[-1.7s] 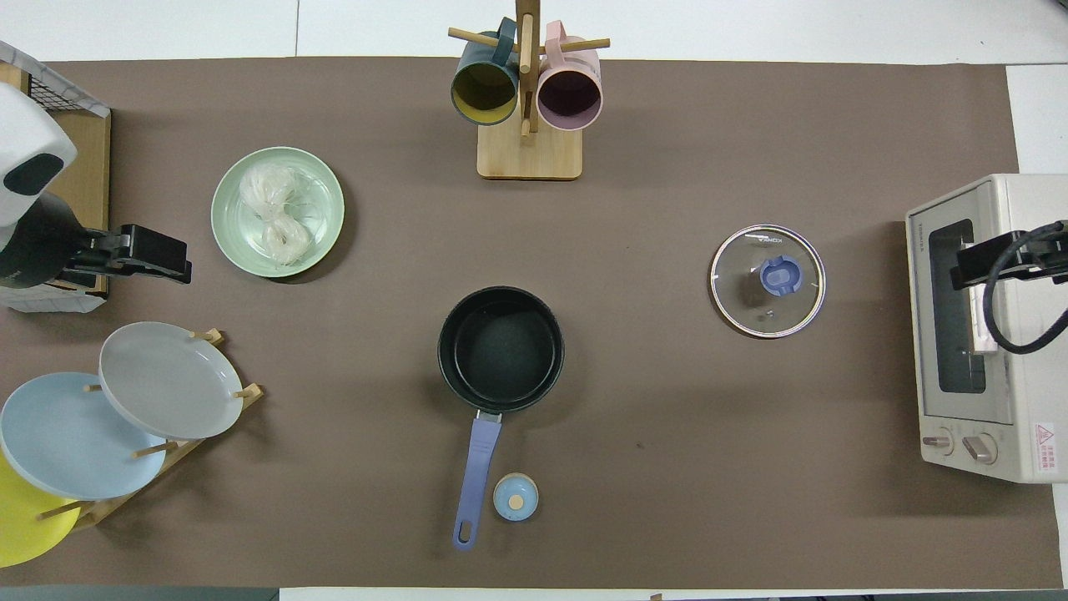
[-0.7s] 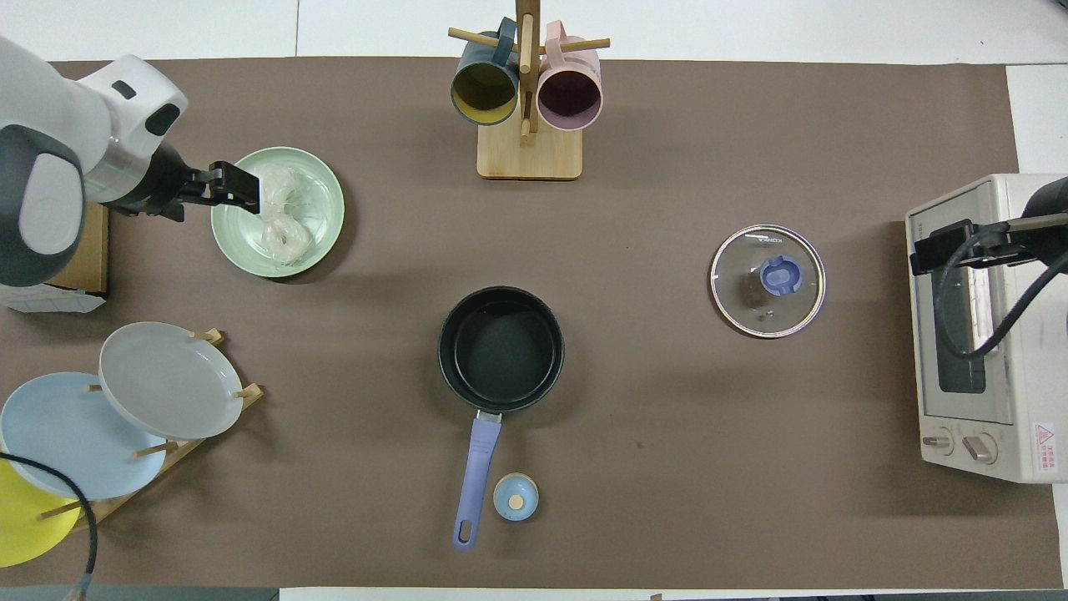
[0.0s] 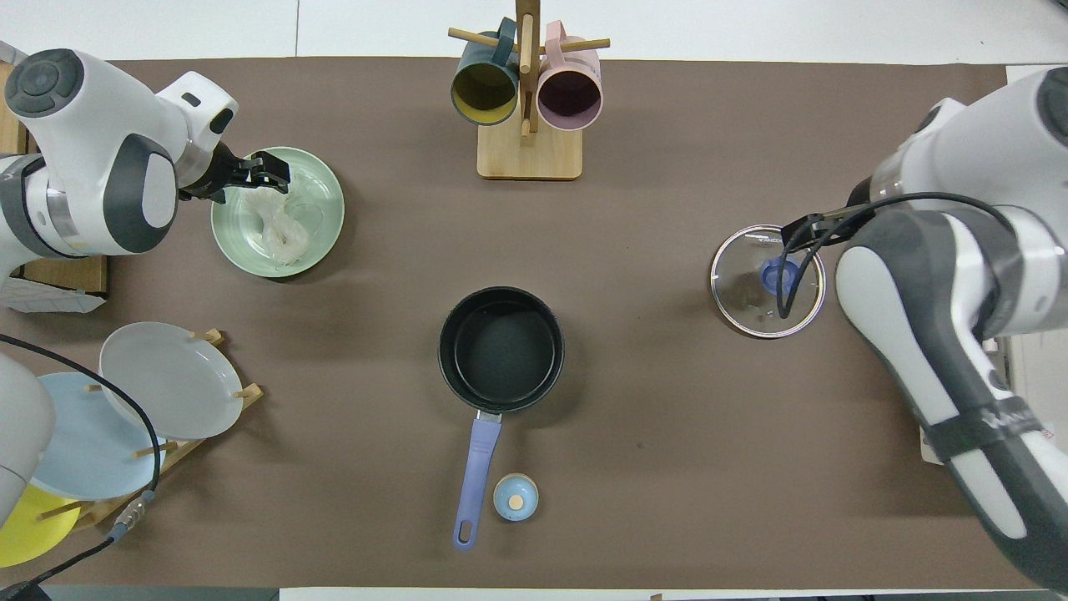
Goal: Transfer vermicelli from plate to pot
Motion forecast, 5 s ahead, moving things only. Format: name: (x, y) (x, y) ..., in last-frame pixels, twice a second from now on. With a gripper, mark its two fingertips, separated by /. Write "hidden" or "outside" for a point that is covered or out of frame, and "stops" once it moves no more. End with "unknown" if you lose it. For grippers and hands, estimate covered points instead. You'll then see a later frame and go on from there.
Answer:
white vermicelli bundle: (275, 215) (276, 221) (271, 226) (287, 258) (381, 327) (502, 390) (506, 372) (507, 365) (501, 358) stops
glass lid with blue knob: (768, 280) (768, 280) (768, 280) (767, 280) (766, 280) (766, 280) (765, 280) (759, 279) (747, 275) (696, 274) (584, 303)
robot's left gripper: (279, 183)/(221, 193) (279, 187)/(236, 195) (268, 188)/(254, 191) (248, 187)/(234, 191) (392, 285)/(376, 290) (491, 344)/(477, 347) (496, 326)/(484, 330) (496, 323)/(485, 326) (504, 326)/(461, 336) (355, 290)/(269, 311) (264, 275)/(170, 290)
robot's right gripper: (860, 231)/(792, 244) (826, 242)/(763, 255) (808, 256)/(750, 270) (804, 268)/(748, 285) (801, 271)/(755, 287) (796, 273)/(759, 286) (795, 273)/(758, 286) (793, 272)/(755, 285) (769, 261)/(729, 275) (737, 260)/(693, 271) (631, 284)/(583, 289)

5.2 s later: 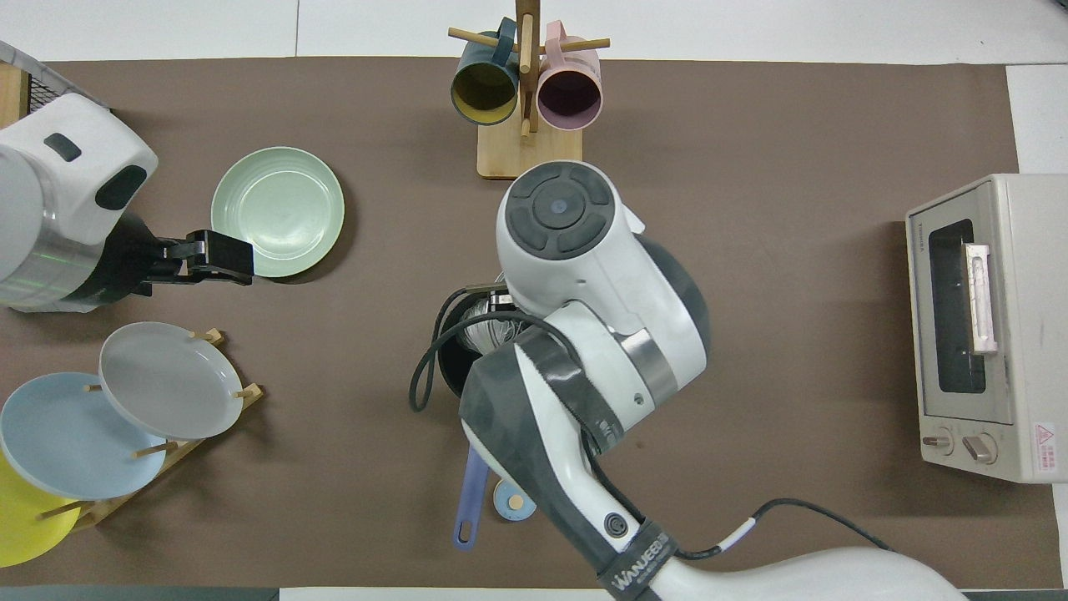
glass lid with blue knob: (524, 329) hidden hidden hidden hidden hidden (501, 347) stops
robot's left gripper: (243, 271)/(149, 283) (214, 270)/(123, 280) (224, 283)/(133, 291) (236, 292)/(146, 299) (236, 292)/(146, 299) (235, 292)/(146, 296) (235, 286)/(146, 291) (232, 285)/(142, 290) (229, 284)/(139, 289) (214, 281)/(124, 288) (214, 281)/(124, 288)
robot's right gripper: (586, 311)/(538, 314) (533, 344)/(486, 344) (525, 352)/(480, 351) (524, 353)/(479, 351) (525, 353)/(480, 351) (526, 352)/(481, 350) (544, 338)/(478, 333) (699, 256)/(622, 252) (969, 258)/(872, 267) (998, 267)/(906, 281) (1032, 280)/(937, 293)

